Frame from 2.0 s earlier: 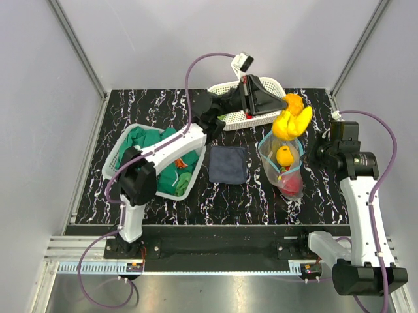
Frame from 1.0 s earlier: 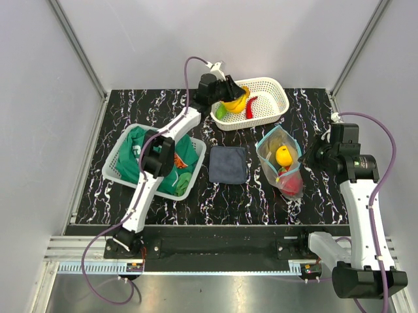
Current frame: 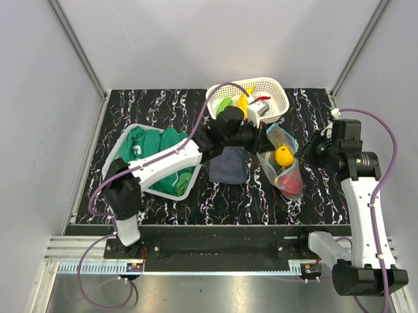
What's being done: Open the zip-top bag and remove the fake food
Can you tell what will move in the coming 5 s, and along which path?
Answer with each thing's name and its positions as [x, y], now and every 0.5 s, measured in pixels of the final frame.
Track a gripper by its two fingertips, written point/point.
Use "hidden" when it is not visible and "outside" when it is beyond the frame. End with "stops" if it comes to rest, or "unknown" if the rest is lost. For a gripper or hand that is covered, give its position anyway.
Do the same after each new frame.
clear zip-top bag: [281, 161] [266, 166] [259, 168] [262, 172] [263, 178] [263, 178] [264, 174] [264, 166] [254, 159] [257, 160] [260, 161]
fake orange: [284, 156] [266, 160] [254, 162] [257, 167] [259, 170] [259, 170] [261, 166] [265, 153] [261, 150] [264, 150] [266, 151]
red dragon fruit: [290, 182] [270, 185] [255, 186] [253, 189] [252, 190] [252, 189] [254, 184] [258, 178] [254, 171] [261, 173] [264, 176]
robot's left gripper: [273, 147]/[274, 147] [272, 155]/[273, 155] [268, 157]/[270, 158] [255, 174]/[266, 181] [247, 175]/[264, 186] [250, 178]/[264, 187] [249, 174]/[263, 185] [260, 163]/[273, 176] [249, 158]/[261, 165] [257, 162]/[267, 167] [259, 165]/[269, 169]
robot's right gripper: [296, 155]/[296, 155] [287, 148]/[287, 148] [281, 151]/[281, 151] [284, 160]/[284, 160] [285, 164]/[285, 164] [285, 170]/[285, 170] [284, 170]/[284, 170] [287, 158]/[292, 161] [287, 151]/[302, 166] [276, 155]/[284, 171] [279, 158]/[279, 158]

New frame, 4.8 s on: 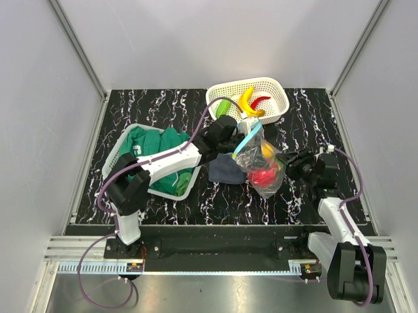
clear zip-top bag: [259, 160] [262, 163] [263, 175] [262, 183] [262, 182] [263, 182] [268, 181] [271, 182] [270, 183] [267, 178] [265, 176]
fake orange: [266, 150] [268, 152] [271, 162] [274, 170] [274, 170] [274, 170] [276, 172] [277, 173] [274, 174] [262, 172] [252, 171]
red dragon fruit: [265, 175] [264, 176] [269, 185] [274, 193] [274, 193] [274, 193] [277, 194] [280, 194] [281, 194] [276, 190] [271, 186]
robot's left gripper: [260, 163]/[269, 167] [256, 162]/[267, 168] [254, 154]/[254, 154] [249, 157]/[251, 158] [222, 153]/[235, 155] [229, 163]/[241, 163] [251, 168]/[251, 168] [260, 167]/[260, 167] [255, 166]/[261, 168] [248, 154]/[248, 155] [259, 172]/[260, 172]
robot's right gripper: [277, 155]/[280, 163] [281, 159]/[281, 159] [291, 171]/[291, 171] [289, 161]/[301, 176] [272, 145]/[290, 156] [268, 153]/[288, 162] [258, 142]/[277, 148] [253, 148]/[266, 152] [260, 155]/[260, 155] [252, 151]/[252, 151] [258, 154]/[258, 154]

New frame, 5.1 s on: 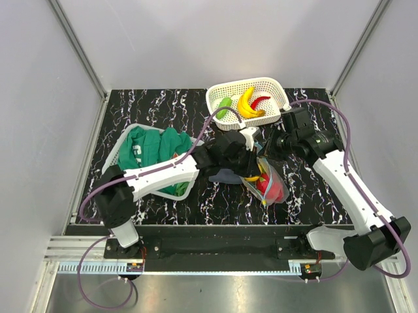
clear zip-top bag: [265, 176] [266, 175] [266, 175] [267, 173] [269, 170] [272, 167] [276, 166] [278, 167] [278, 169] [277, 170] [275, 170]
fake orange: [252, 171] [257, 168] [257, 168] [259, 167] [260, 165] [256, 163] [260, 161] [263, 160] [264, 160] [263, 162] [261, 164]
red dragon fruit: [271, 186] [271, 189] [272, 189] [273, 188] [274, 187] [277, 185] stops
robot's left gripper: [259, 173]/[260, 173] [252, 167]/[258, 169] [238, 154]/[254, 160] [237, 164]/[244, 165] [264, 157]/[264, 157] [267, 158]/[267, 158] [270, 150]/[270, 150] [276, 150]/[276, 150] [283, 147]/[283, 147] stops
robot's right gripper: [259, 155]/[259, 155] [264, 154]/[264, 154] [266, 154]/[266, 154] [268, 157]/[268, 157] [276, 144]/[285, 146] [273, 149]/[274, 149] [274, 162]/[278, 162] [271, 163]/[283, 168] [273, 153]/[280, 158] [261, 156]/[274, 166] [259, 158]/[269, 166]

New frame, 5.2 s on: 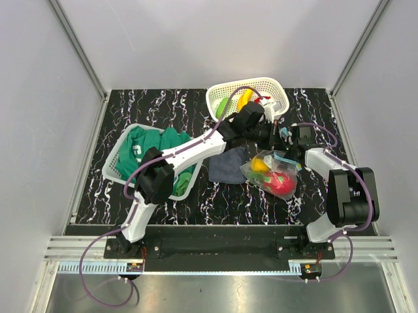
fake orange: [261, 164] [272, 163] [286, 152] [291, 112] [278, 93] [269, 85] [262, 93] [258, 95] stops
red dragon fruit: [278, 183] [278, 185] [276, 185] [276, 184] [276, 184] [276, 184] [276, 184] [276, 184] [275, 185] [274, 185] [270, 185]
robot's left gripper: [286, 150]/[286, 150] [280, 147]/[280, 147] [273, 154]/[273, 154] [268, 159]/[268, 159] [267, 160]/[267, 160] [267, 160]/[267, 160] [269, 159]/[269, 159] [275, 157]/[275, 157] [278, 150]/[278, 150] [277, 149]/[277, 149] [277, 154]/[277, 154]
robot's right gripper: [260, 159]/[268, 165] [271, 156]/[282, 162] [285, 147]/[298, 152] [294, 110]/[308, 116] [276, 88]/[288, 92] [272, 85]/[291, 92] [283, 131]/[300, 137] [279, 153]/[281, 154] [272, 168]/[280, 171] [269, 173]/[283, 179] [264, 175]/[282, 183]

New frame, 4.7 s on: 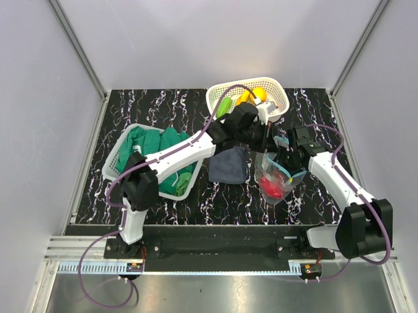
robot's left gripper: [278, 151]/[278, 151] [273, 159]/[273, 159] [271, 157]/[271, 157] [271, 151]/[273, 152] [271, 154]/[272, 154] [273, 158]/[273, 158] [273, 158]/[273, 159] [272, 159]/[272, 159] [277, 157]/[277, 157] [282, 161]/[282, 161] [283, 161]/[283, 161]
robot's right gripper: [266, 174]/[283, 181] [261, 175]/[280, 182] [261, 173]/[279, 180] [277, 168]/[277, 168] [269, 174]/[283, 181] [260, 173]/[277, 184] [267, 172]/[286, 182] [276, 169]/[294, 178] [280, 169]/[287, 172] [270, 177]/[288, 186] [264, 174]/[283, 183]

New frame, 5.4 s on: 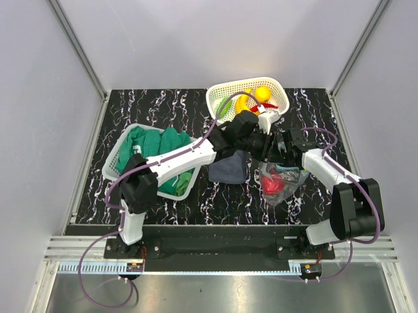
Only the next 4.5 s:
clear zip-top bag: [282, 175] [289, 156] [289, 153] [291, 155] [293, 154] [287, 161] [281, 167] [280, 168] [282, 168] [288, 168]
red dragon fruit: [273, 183] [283, 163] [283, 161] [282, 165] [286, 165] [292, 163] [297, 158] [302, 149] [300, 132] [287, 99]
robot's left gripper: [277, 159]/[283, 161] [249, 147]/[265, 156] [252, 178]/[266, 196] [265, 175]/[265, 175] [268, 175]/[268, 175] [264, 189]/[264, 189] [264, 197]/[264, 197] [262, 203]/[262, 203] [262, 202]/[262, 202] [265, 202]/[265, 202]
robot's right gripper: [265, 174]/[283, 182] [274, 154]/[292, 165] [271, 149]/[288, 161] [272, 154]/[289, 166] [280, 154]/[300, 164] [282, 156]/[302, 167] [288, 148]/[308, 159] [287, 140]/[308, 149] [298, 117]/[321, 126] [280, 88]/[299, 97]

